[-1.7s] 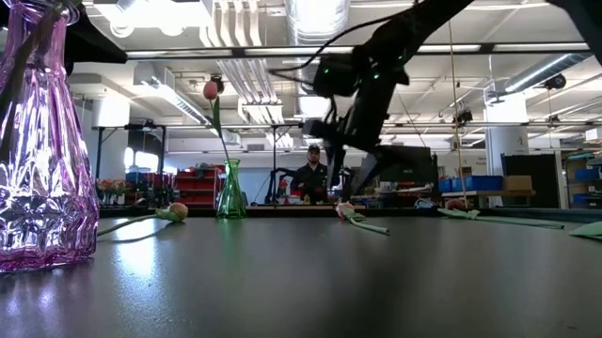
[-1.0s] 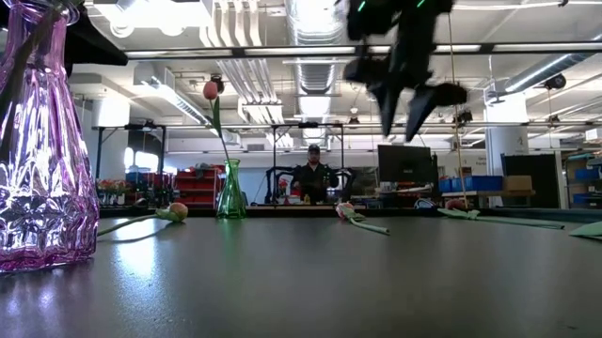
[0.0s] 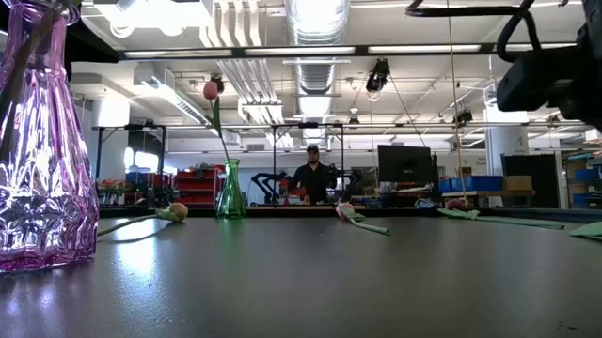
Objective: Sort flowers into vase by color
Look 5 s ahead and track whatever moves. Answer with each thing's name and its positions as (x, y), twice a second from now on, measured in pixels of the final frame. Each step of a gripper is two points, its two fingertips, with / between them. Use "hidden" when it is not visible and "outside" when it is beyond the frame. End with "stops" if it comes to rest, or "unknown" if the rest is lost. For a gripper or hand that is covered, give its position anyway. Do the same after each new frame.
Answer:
light pink tulip: hidden hidden hidden hidden hidden (574, 169) (455, 99) (335, 28) (272, 39) (242, 64) (238, 80)
dark pink tulip with broad leaves: (591, 230) (588, 231) (568, 230) (545, 230) (516, 228) (475, 225) (478, 227) stops
right gripper: outside outside outside outside outside outside outside outside (269, 38)/(273, 35) (238, 59)/(242, 56) (235, 77)/(238, 74)

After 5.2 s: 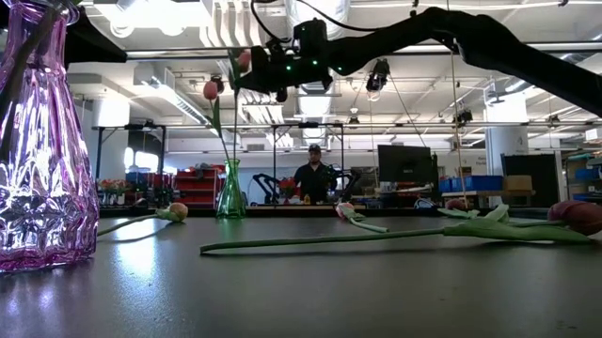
light pink tulip: (237, 86) (239, 107) (243, 121) (250, 111) (252, 120) (253, 130) stops
dark pink tulip: (480, 215) (480, 215) (480, 215) (480, 215) (480, 215) (480, 215) (480, 215) (480, 215) (471, 209) (463, 204) (421, 99)
left gripper: (127, 59)/(123, 55) (127, 59)/(123, 55) (127, 60)/(123, 56) (126, 63)/(122, 59) (126, 63)/(122, 60) (126, 64)/(122, 60) (130, 71)/(126, 68) (130, 85)/(126, 82) stops
right gripper: (233, 84)/(237, 81) (237, 99)/(240, 96) (243, 105)/(245, 100) (260, 82)/(258, 74) (275, 67)/(273, 60) (290, 52)/(289, 46) (364, 111)/(367, 107) (463, 170)/(474, 169) (451, 183)/(459, 183) (439, 196)/(444, 196) (400, 78)/(405, 80)

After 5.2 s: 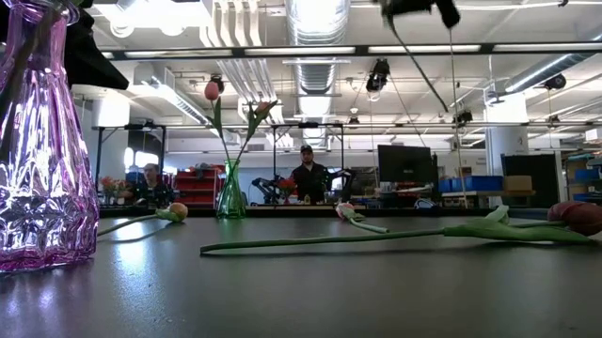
dark pink tulip: (402, 42) hidden hidden hidden hidden hidden hidden hidden (39, 56) stops
left gripper: (129, 86)/(125, 83) (128, 86)/(124, 83) (128, 88)/(124, 84) (124, 94)/(120, 90) (121, 91)/(117, 88) (122, 89)/(118, 85) (122, 87)/(119, 84) (122, 87)/(119, 84) (122, 87)/(119, 84) (122, 87)/(119, 84) (122, 104)/(121, 99)

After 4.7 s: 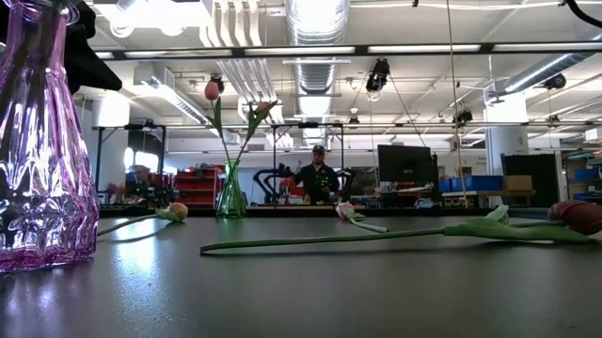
dark pink tulip: (39, 56) (41, 56) (43, 56) (45, 56) (47, 56) (48, 56) stops
peach tulip: (156, 217) (156, 217) (156, 217) (156, 217) (156, 217) (156, 217) (162, 217) (176, 220) (175, 221) (175, 220) (194, 165)
left gripper: (122, 87)/(119, 84) (122, 115)/(122, 110) (122, 142)/(126, 136) (128, 168)/(135, 162) (141, 191)/(152, 187) (154, 213)/(170, 212) (174, 208)/(182, 209) (192, 168)/(200, 165) (186, 213)/(207, 210) (189, 222)/(201, 222) (206, 162)/(213, 162)
right gripper: outside outside outside (384, 11)/(387, 12) (381, 31)/(385, 33) (378, 52)/(382, 54) (377, 60)/(381, 63) (376, 60)/(380, 62) (373, 57)/(377, 60) stops

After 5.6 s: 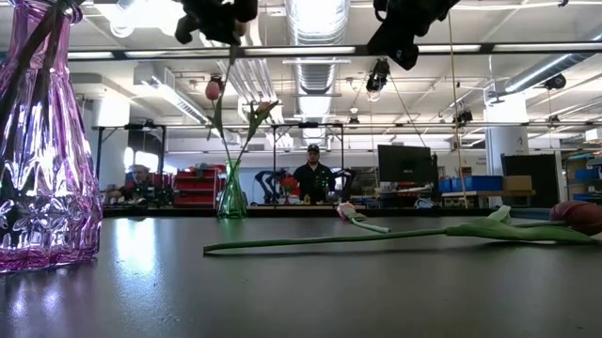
peach tulip: (231, 58) (237, 69) (240, 86) (239, 104) (239, 122) stops
left gripper: (232, 44)/(240, 43) (235, 50)/(243, 48) (238, 66)/(245, 64) (235, 83)/(245, 81) (231, 100)/(245, 98) (219, 83)/(228, 80) outside outside outside outside outside
right gripper: (366, 49)/(370, 53) (363, 50)/(367, 54) (362, 50)/(366, 54) (362, 50)/(366, 54) (362, 50)/(366, 54) (364, 43)/(368, 47) (394, 16)/(397, 21) (419, 1)/(422, 4) (443, 68)/(473, 76) (467, 136)/(523, 149) (458, 203)/(522, 212)

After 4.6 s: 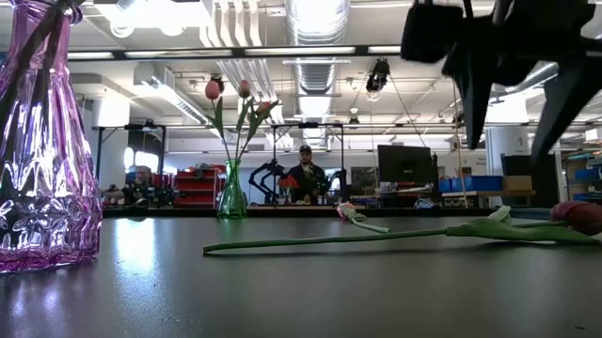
dark pink tulip with broad leaves: (480, 230) (480, 230) (472, 227) (472, 228) (442, 223) (433, 223) (431, 224) (440, 215) hidden hidden hidden
right gripper: (472, 149)/(533, 163) (455, 212)/(515, 221) (451, 181)/(493, 184) (476, 215)/(526, 219) (461, 218)/(498, 224) (442, 186)/(469, 190) (432, 220)/(472, 222) (441, 207)/(456, 206) outside outside outside

